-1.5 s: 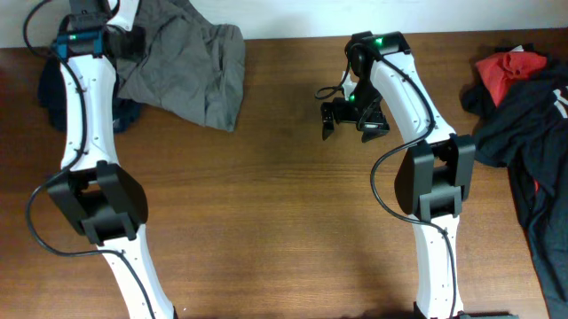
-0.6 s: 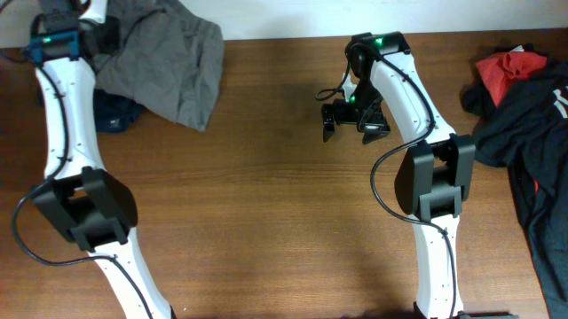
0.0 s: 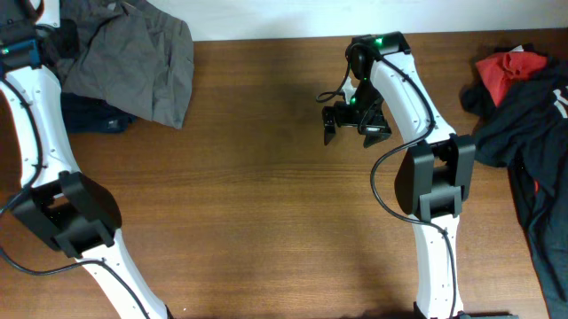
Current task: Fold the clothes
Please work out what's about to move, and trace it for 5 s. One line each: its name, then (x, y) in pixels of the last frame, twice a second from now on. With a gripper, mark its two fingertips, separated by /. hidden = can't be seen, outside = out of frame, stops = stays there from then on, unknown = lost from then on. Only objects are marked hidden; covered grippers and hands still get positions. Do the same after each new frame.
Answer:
folded grey shorts: (126, 57) (124, 57) (122, 57) (118, 58) (101, 64) (96, 67) (93, 70) (89, 72) (86, 72) stops
robot's left gripper: (57, 31)/(57, 31) (66, 26)/(67, 26) (61, 12)/(61, 12) (43, 23)/(44, 23) (14, 54)/(14, 54) (1, 56)/(10, 54) outside/(18, 52) (59, 37)/(59, 37) (77, 73)/(77, 73) (34, 25)/(34, 25) (30, 51)/(32, 50)

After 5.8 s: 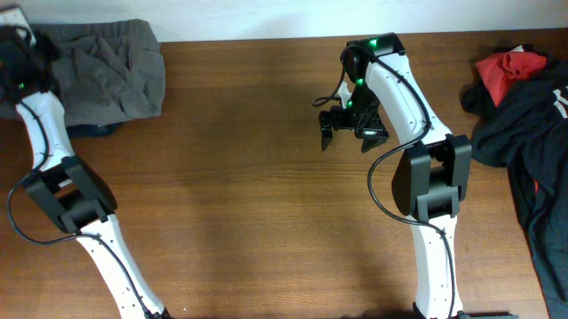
robot's left gripper: (24, 31)/(36, 28) (90, 44)/(103, 41) (98, 45)/(111, 43) (105, 41)/(119, 39) (117, 58)/(131, 55) outside (86, 38)/(138, 36) (104, 61)/(154, 70) (70, 130)/(143, 144) (114, 170)/(174, 181) (134, 179)/(185, 185)
robot's right gripper: (324, 149)/(362, 151) (324, 149)/(363, 151) (324, 149)/(362, 151) (324, 148)/(362, 149) (324, 148)/(362, 149) (325, 144)/(364, 145) (344, 122)/(390, 120) (369, 166)/(419, 162) (393, 160)/(449, 159) (397, 145)/(454, 145) (407, 145)/(462, 154)

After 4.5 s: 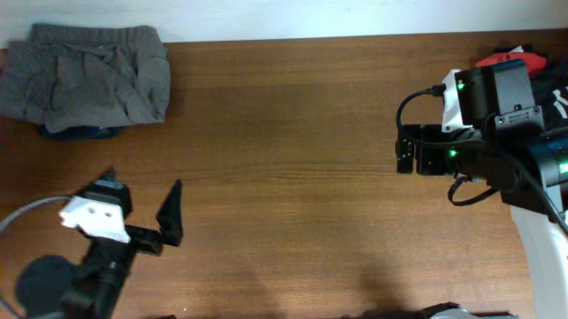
robot's left gripper: (114, 170)/(174, 181) (134, 179)/(185, 185) stops
robot's right gripper: (397, 145)/(454, 145) (407, 145)/(462, 154) (417, 178)/(470, 189) (412, 176)/(464, 187) (405, 170)/(455, 180) (437, 182)/(484, 201) (422, 187)/(467, 193) (416, 184)/(461, 188) (410, 188)/(453, 192) (405, 191)/(448, 193) (405, 191)/(448, 193)

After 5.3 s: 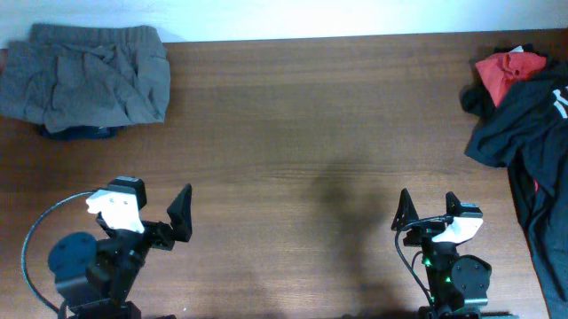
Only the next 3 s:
robot's left gripper: (136, 182)/(186, 187) (160, 177)/(207, 185) (147, 197)/(192, 194) (140, 203)/(185, 197) (143, 207)/(188, 201) stops

